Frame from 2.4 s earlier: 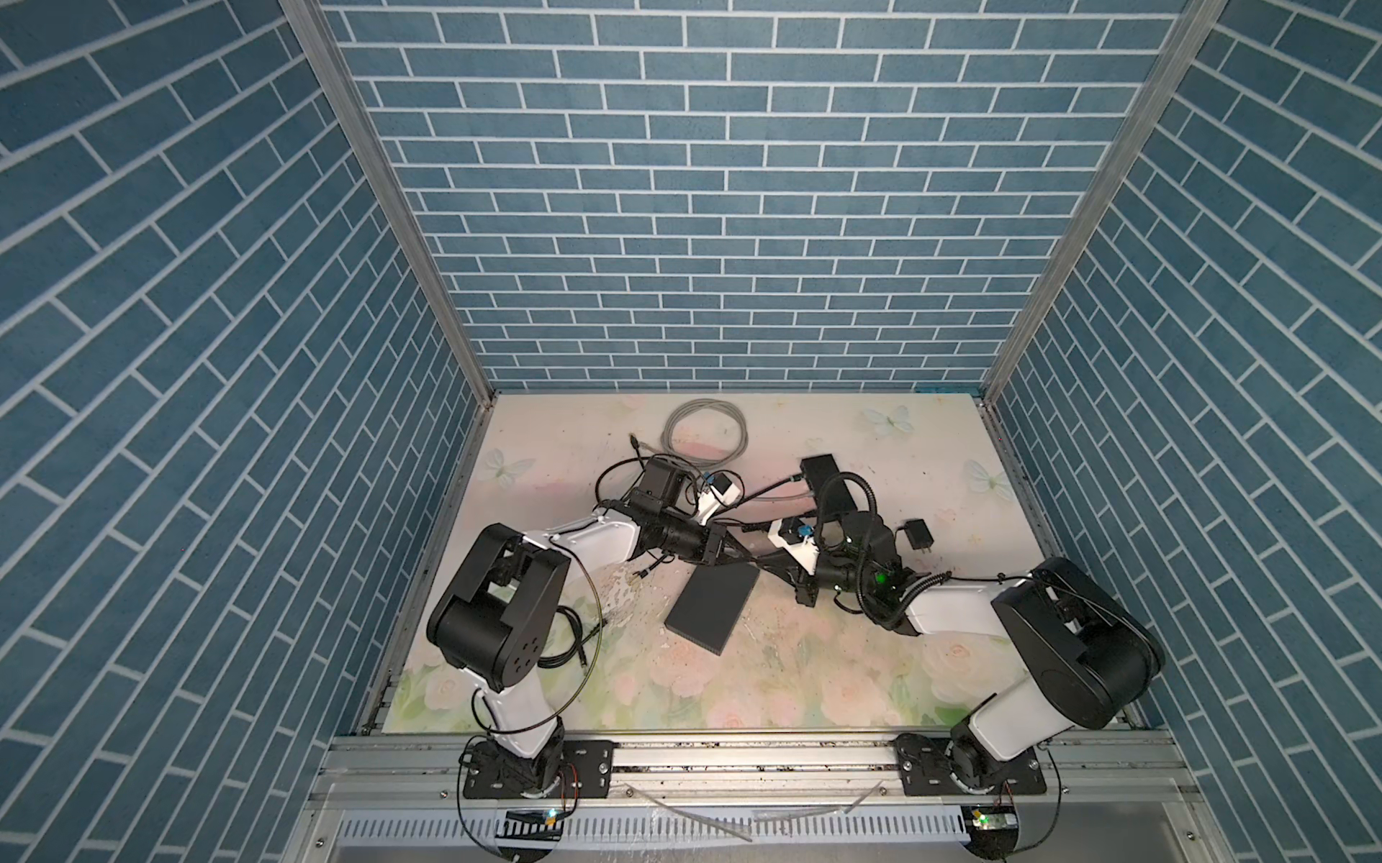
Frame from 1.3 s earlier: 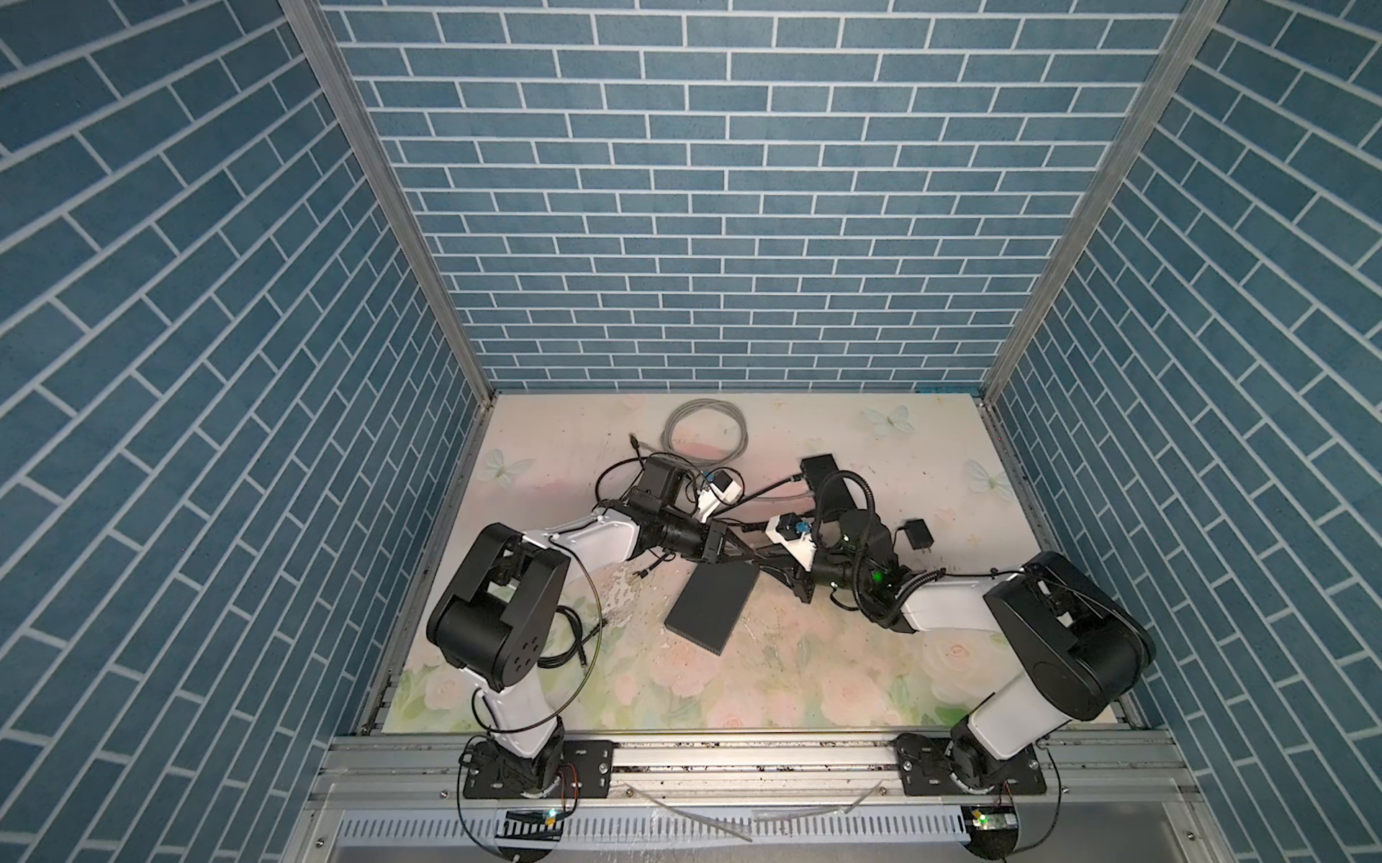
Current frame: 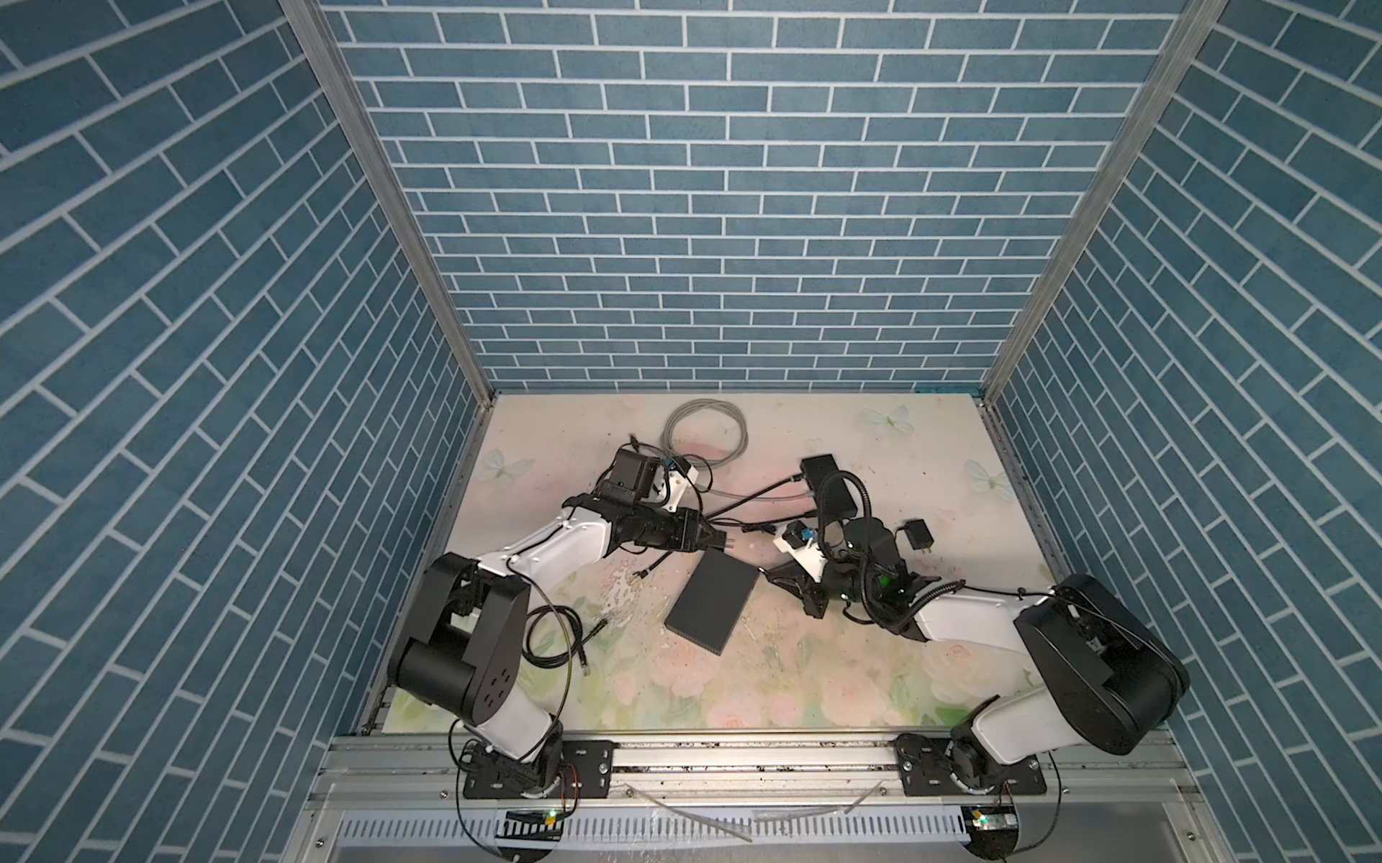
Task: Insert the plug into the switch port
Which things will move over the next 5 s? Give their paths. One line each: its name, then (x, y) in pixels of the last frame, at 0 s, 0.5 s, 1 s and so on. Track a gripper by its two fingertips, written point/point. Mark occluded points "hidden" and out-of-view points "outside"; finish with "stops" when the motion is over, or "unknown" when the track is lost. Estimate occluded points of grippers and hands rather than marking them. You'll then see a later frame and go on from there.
dark grey network switch: (713, 600) (713, 600) (713, 600) (713, 600) (711, 595) (710, 591) (710, 586) (708, 580) stops
robot's left gripper: (697, 535)/(715, 536) (693, 561)/(714, 564) (702, 566)/(723, 570) (706, 564)/(726, 569) (711, 558)/(728, 565) (715, 551)/(727, 557) (718, 549)/(728, 553) (718, 545)/(727, 548) (708, 540)/(718, 543) stops

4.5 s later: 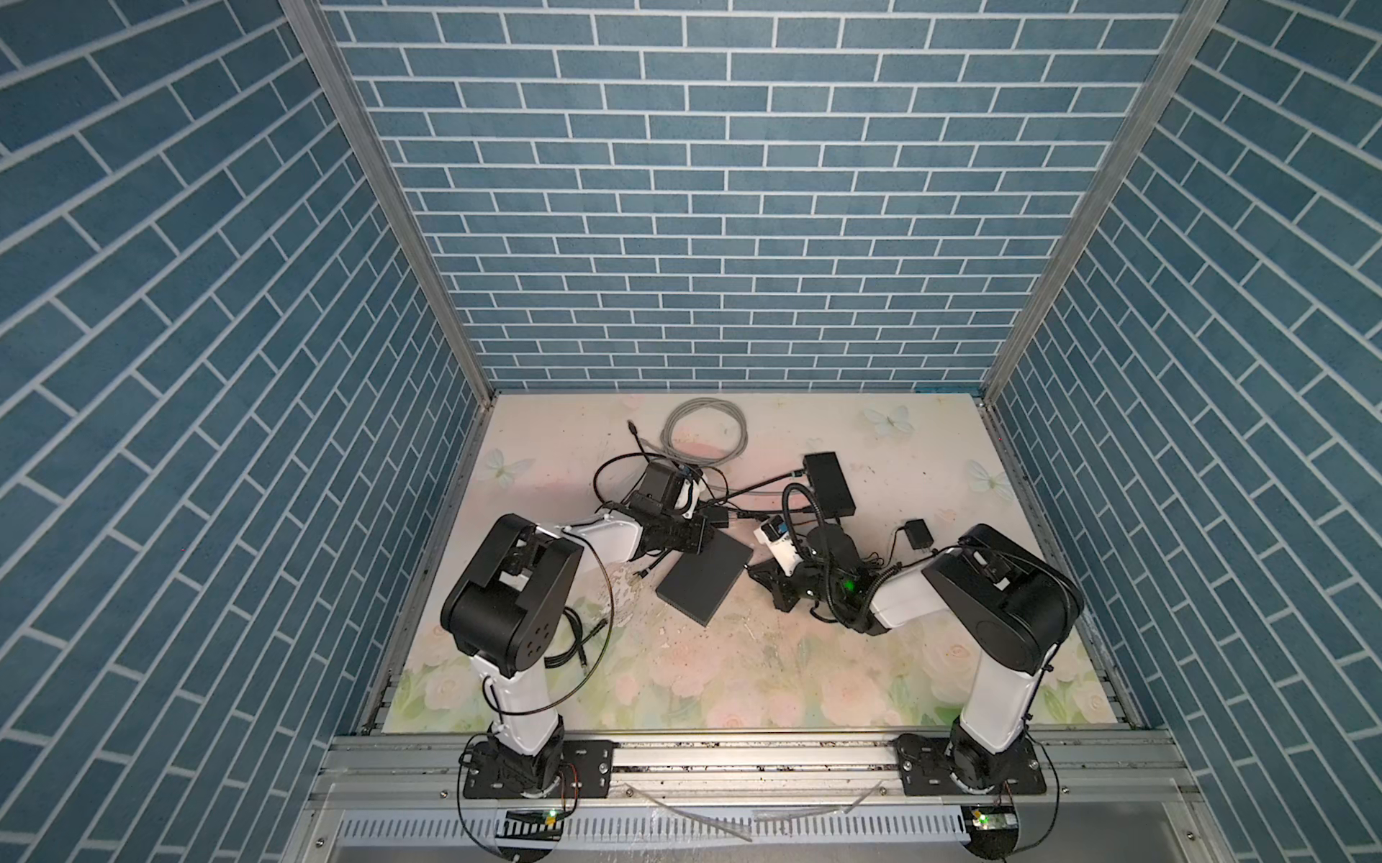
dark grey network switch: (704, 576) (702, 572) (700, 572) (700, 572) (698, 568) (696, 564) (730, 594) (756, 617) stops
robot's left gripper: (704, 542)/(715, 544) (705, 538)/(714, 540) (704, 537)/(713, 539) (705, 537)/(713, 539) (704, 534)/(713, 537) (704, 532)/(713, 534) (707, 540)/(716, 543) (720, 603)/(735, 605) (722, 592)/(743, 592) (735, 583)/(755, 583) (736, 585)/(755, 584)
robot's right gripper: (749, 571)/(750, 570) (745, 570)/(746, 569) (744, 569)/(745, 568) (743, 569)/(745, 568) (741, 567)/(742, 566) (740, 564)/(741, 564) (748, 555)/(754, 553) (790, 524)/(796, 516) (803, 596)/(806, 585) (814, 614)/(815, 604) (805, 604)/(805, 602)

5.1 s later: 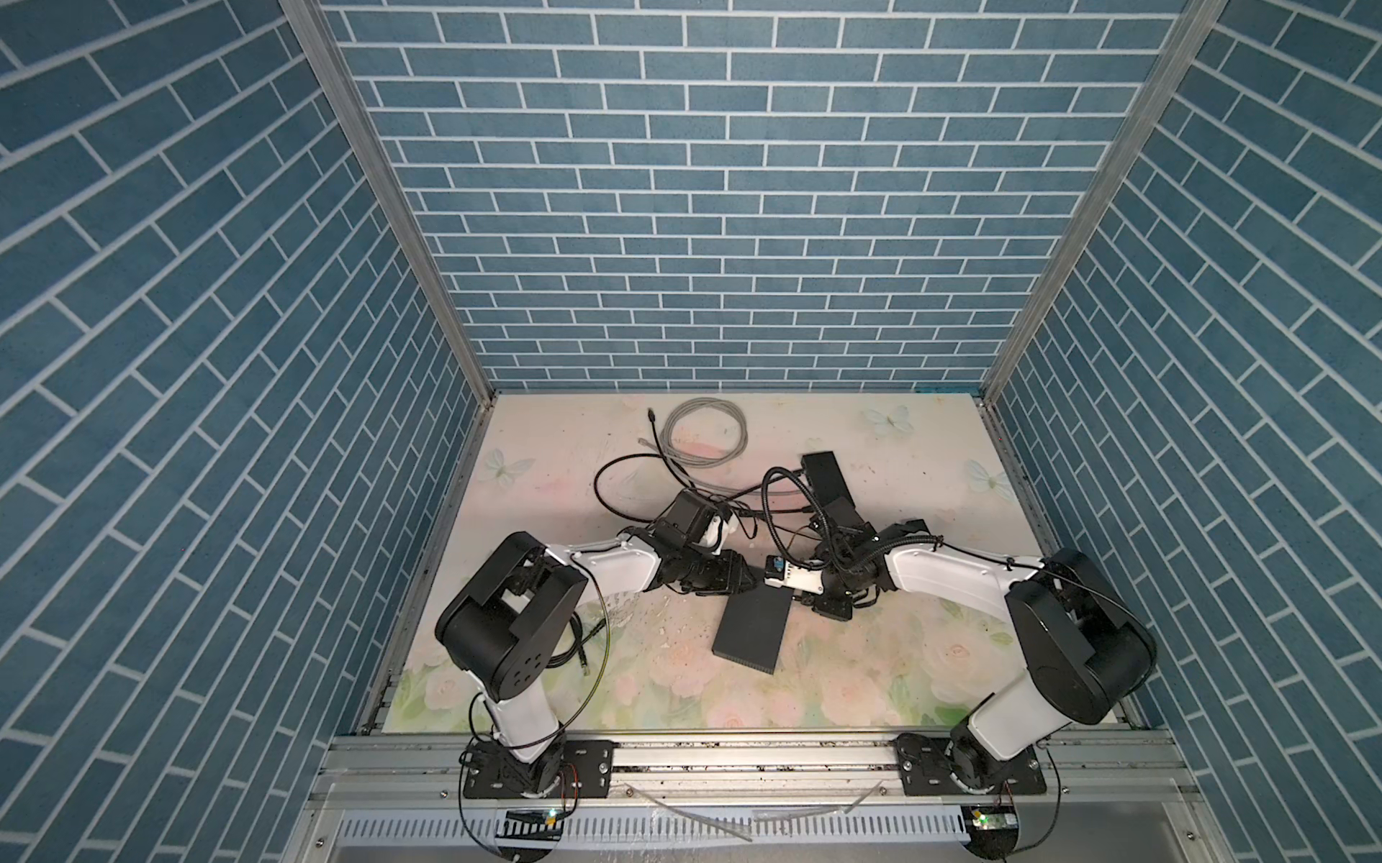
coiled black ethernet cable: (557, 634) (557, 634) (557, 634) (557, 634) (557, 634) (557, 634) (557, 634) (560, 635) (572, 638) (584, 641) (600, 640)
robot's left gripper: (737, 586)/(756, 586) (745, 587)/(760, 589) (749, 588)/(761, 590) (746, 581)/(758, 583) (746, 582)/(757, 584) (733, 582)/(749, 583) (722, 549)/(743, 552) (626, 497)/(679, 508) (597, 601)/(626, 603) (593, 626)/(617, 626) (646, 601)/(651, 602)
robot's right gripper: (804, 603)/(804, 601) (807, 602)/(807, 600) (807, 602)/(808, 600) (804, 592)/(805, 590) (802, 591)/(802, 589) (789, 579)/(790, 568) (783, 542)/(810, 498) (787, 527)/(832, 504) (796, 525)/(834, 513) (796, 529)/(831, 520) (798, 533)/(830, 523)

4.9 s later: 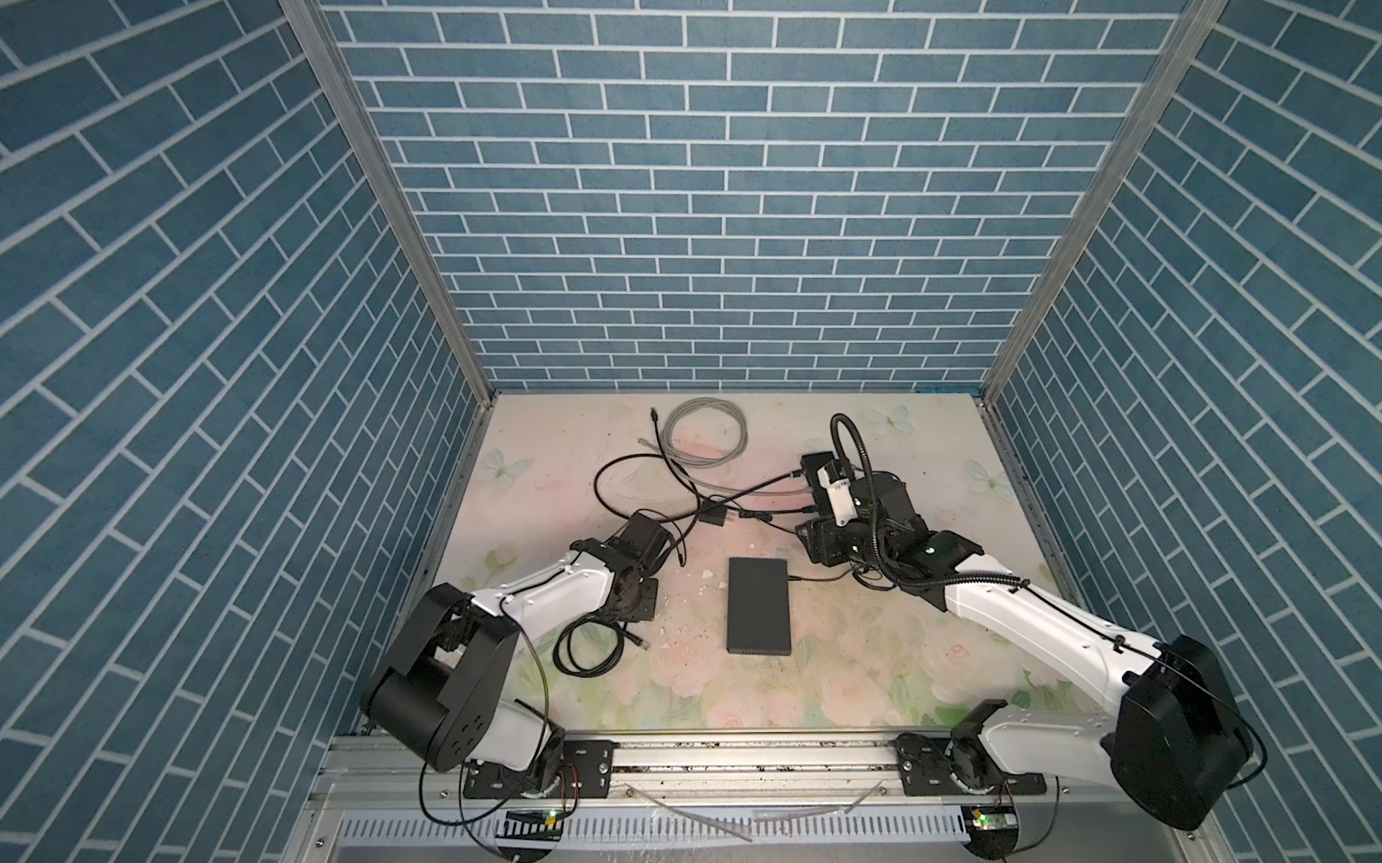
coiled black ethernet cable: (594, 643) (622, 626) (651, 610) (656, 606) (658, 606) (666, 589) (684, 574) (687, 572) (686, 572) (680, 575) (675, 577)
robot's left gripper: (627, 608)/(632, 609) (687, 586)/(708, 598) (675, 582)/(689, 597) (686, 595)/(696, 606) (694, 593)/(702, 601) (704, 588)/(706, 590) (726, 567)/(728, 570) (727, 566)/(729, 569) (726, 566)/(728, 569) (713, 559)/(725, 575) (710, 555)/(722, 570)
robot's right gripper: (797, 530)/(830, 521) (814, 534)/(847, 529) (817, 535)/(848, 533) (816, 532)/(845, 531) (812, 531)/(840, 530) (789, 539)/(810, 543) (756, 556)/(769, 567) (739, 543)/(746, 552) (735, 550)/(739, 555) stops

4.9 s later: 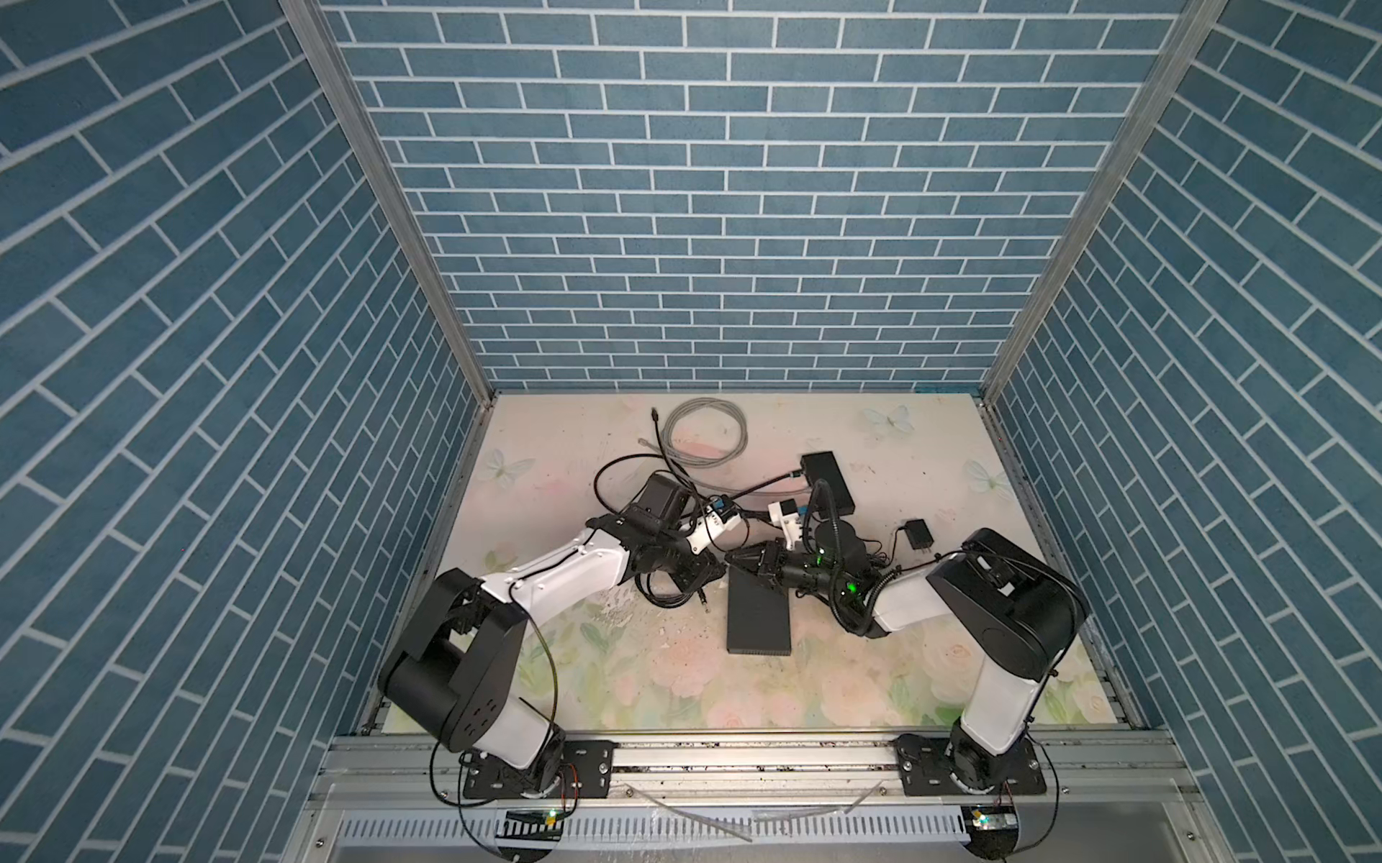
dark grey network switch: (758, 604) (758, 604) (758, 604) (758, 604) (758, 604) (758, 604) (758, 604) (766, 605) (786, 606) stops
coiled black ethernet cable: (674, 578) (680, 573) (687, 569) (689, 567) (687, 567) (686, 562) (672, 557) (667, 566) (700, 585) stops
robot's left gripper: (709, 557)/(721, 573) (719, 549)/(732, 562) (728, 553)/(737, 562) (728, 556)/(737, 565) (731, 554)/(739, 563) (736, 556)/(738, 559) (727, 539)/(729, 543) (704, 587)/(705, 592) (735, 615)/(735, 620) (736, 595)/(737, 600) (744, 597)/(746, 602)
robot's right gripper: (728, 555)/(729, 556) (739, 554)/(739, 555) (741, 551)/(742, 552) (745, 547)/(746, 548) (740, 544)/(740, 545) (740, 544)/(740, 545) (767, 528)/(769, 531) (796, 560)/(805, 566) (803, 584)/(815, 593) (823, 585)/(836, 594) (816, 571)/(830, 579)

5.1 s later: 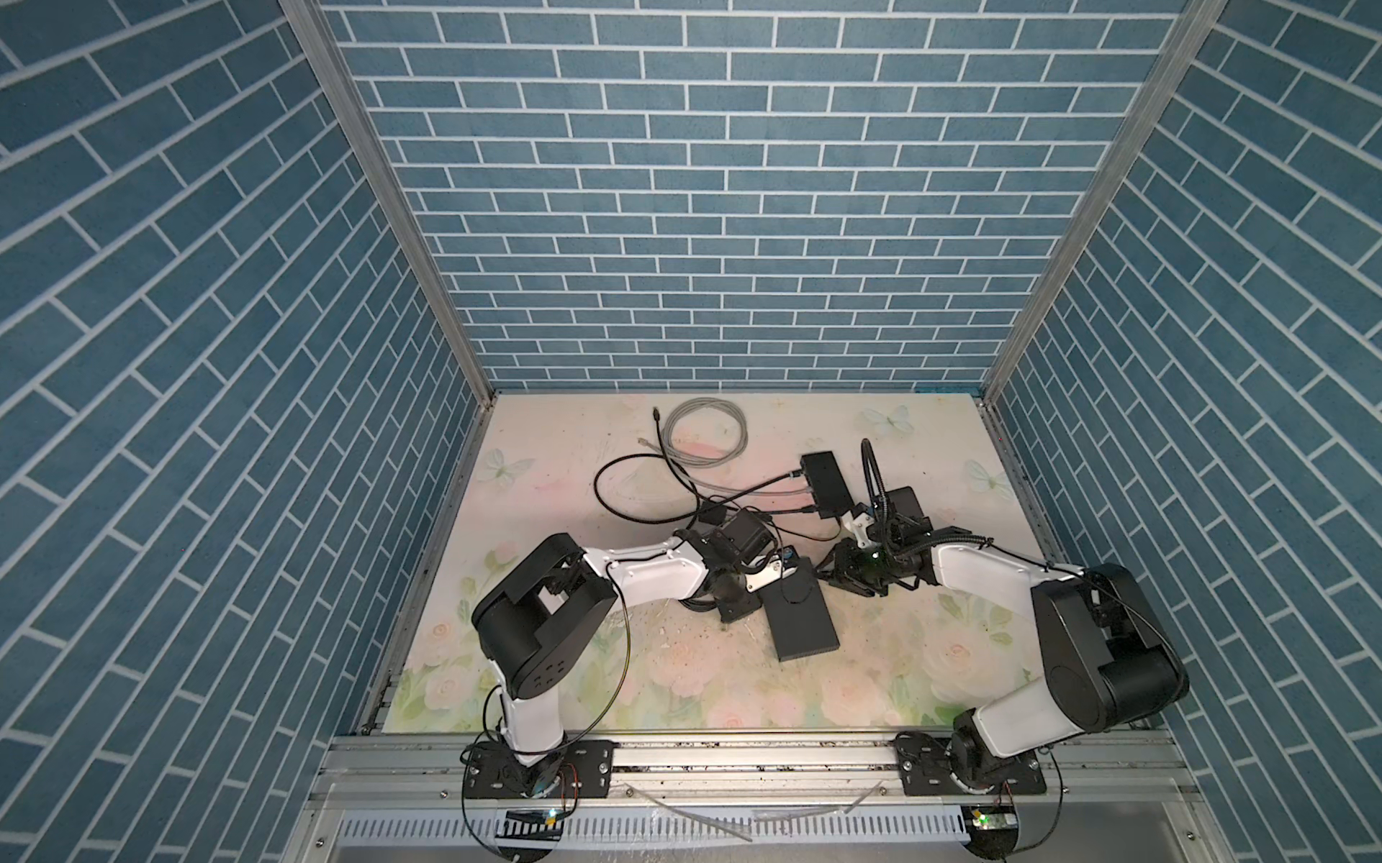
dark grey network switch: (795, 608) (797, 606) (803, 606) (808, 605) (814, 604) stops
coiled black ethernet cable: (713, 585) (715, 589) (721, 592) (726, 595) (732, 598) (723, 602) (730, 600) stops
robot's left gripper: (745, 595)/(747, 600) (748, 597)/(750, 601) (756, 603)/(758, 608) (764, 598)/(766, 602) (763, 597)/(765, 602) (750, 605)/(752, 610) (763, 608)/(765, 613) (765, 608)/(767, 613) (773, 614)/(775, 619) stops

